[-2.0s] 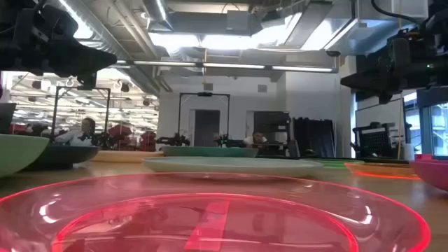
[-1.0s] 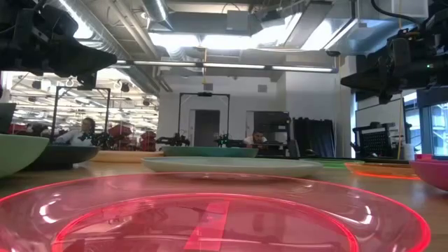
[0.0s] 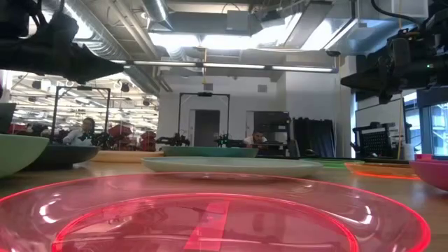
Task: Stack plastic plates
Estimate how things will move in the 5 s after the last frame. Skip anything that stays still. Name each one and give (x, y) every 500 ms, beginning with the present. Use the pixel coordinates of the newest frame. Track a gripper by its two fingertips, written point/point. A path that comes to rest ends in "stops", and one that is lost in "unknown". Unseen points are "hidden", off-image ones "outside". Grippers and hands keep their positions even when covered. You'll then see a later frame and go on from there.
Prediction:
robot's left gripper: (123, 68)/(123, 68) (117, 25)/(117, 25) (119, 23)/(119, 23) (138, 35)/(138, 35) (159, 45)/(159, 45) (194, 62)/(194, 62) (204, 88)/(208, 87) (202, 112)/(205, 111) (186, 123)/(185, 124) (182, 144)/(180, 147) (182, 151)/(180, 153)
robot's right gripper: (342, 83)/(342, 83) (344, 61)/(344, 61) (345, 51)/(345, 51) (349, 38)/(349, 38) (355, 24)/(355, 24) (349, 27)/(349, 27) stops

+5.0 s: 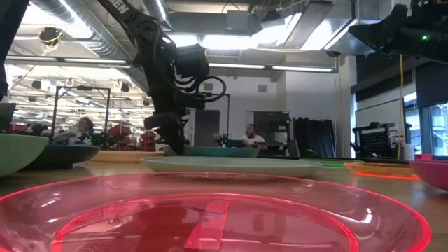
dark green plate: (211, 153) (195, 150) (212, 130) (233, 113) (234, 115) (231, 123) (226, 136) (225, 145) (226, 150) stops
robot's left gripper: (182, 151)/(180, 153) (183, 151)/(183, 151) (199, 125)/(199, 125) (212, 104)/(212, 104) (200, 97)/(199, 97) (194, 108)/(193, 108) (191, 117)/(186, 116) (176, 99)/(169, 96) (123, 69)/(113, 62) (72, 103)/(56, 98) (48, 137)/(28, 134)

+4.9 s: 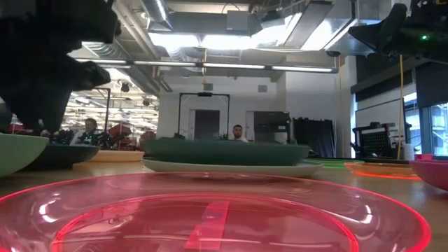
light green plate: (15, 154) (18, 155) (21, 155) (22, 156) (29, 159) (57, 122) (146, 72) (198, 89) (218, 117) (224, 128) (225, 133)
robot's left gripper: (55, 132)/(37, 129) (52, 146)/(34, 145) (66, 134)/(49, 134) (44, 162)/(25, 162) (31, 162)/(29, 162) (78, 111)/(77, 110) (152, 42)/(152, 41) (180, 64)/(181, 64) (194, 101)/(194, 100) (196, 119)/(197, 119) (203, 115)/(205, 114)

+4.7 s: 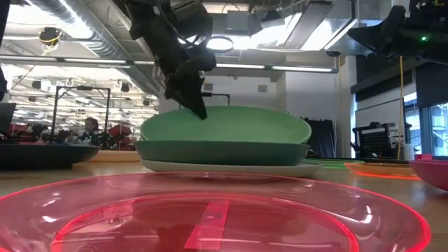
light green plate: (225, 131) (224, 134) (223, 137) (221, 141) (227, 142) stops
black plate: (45, 156) (45, 156) (45, 156) (45, 156) (45, 156) (45, 156) (45, 156) (45, 156) (45, 156) (45, 156) (60, 151)
robot's left gripper: (203, 117)/(204, 117) (208, 108)/(210, 106) (217, 149)/(217, 149) (219, 153)/(220, 152) (225, 156)/(226, 157) (228, 151)/(229, 152) (156, 89)/(156, 86) (91, 99)/(90, 98) (65, 134)/(63, 137) (59, 150)/(56, 155) (64, 154)/(64, 155)

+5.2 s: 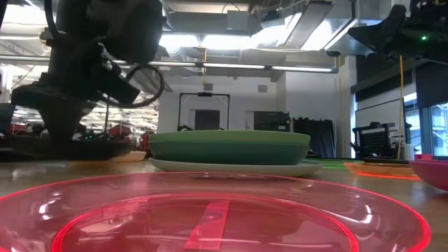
black plate: (70, 148) (119, 104) (179, 80) (207, 103) (219, 115) hidden hidden hidden hidden hidden hidden
robot's left gripper: (61, 147)/(61, 148) (100, 103)/(100, 103) (159, 78)/(159, 78) (192, 101)/(192, 101) (195, 118)/(195, 118) (207, 114)/(204, 115) (195, 86)/(190, 84) (175, 44)/(171, 40) (158, 68)/(154, 64) (156, 67)/(152, 62) (157, 65)/(153, 60)
robot's right gripper: (348, 31)/(348, 32) (348, 31)/(348, 32) (348, 31)/(348, 32) (348, 31)/(348, 31) (348, 31)/(348, 31) (348, 31)/(348, 31) (348, 32)/(348, 32) (348, 32)/(348, 32) (339, 41)/(339, 41) (302, 39)/(302, 39) (303, 34)/(303, 34)

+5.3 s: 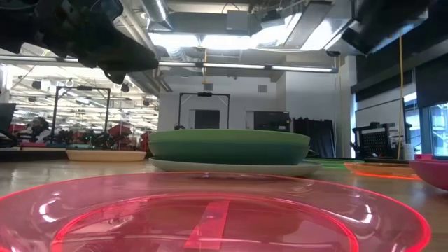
opaque magenta plate: (434, 174) (434, 174) (434, 174) (433, 174) (431, 175) (383, 150) (323, 120) (264, 89) (242, 118) (240, 127) (242, 130)
robot's right gripper: (366, 43)/(366, 43) outside outside outside outside (420, 125)/(420, 125) (310, 70)/(310, 70) (278, 79)/(278, 79) (262, 117)/(262, 117) (258, 122)/(258, 122) (255, 120)/(258, 122)

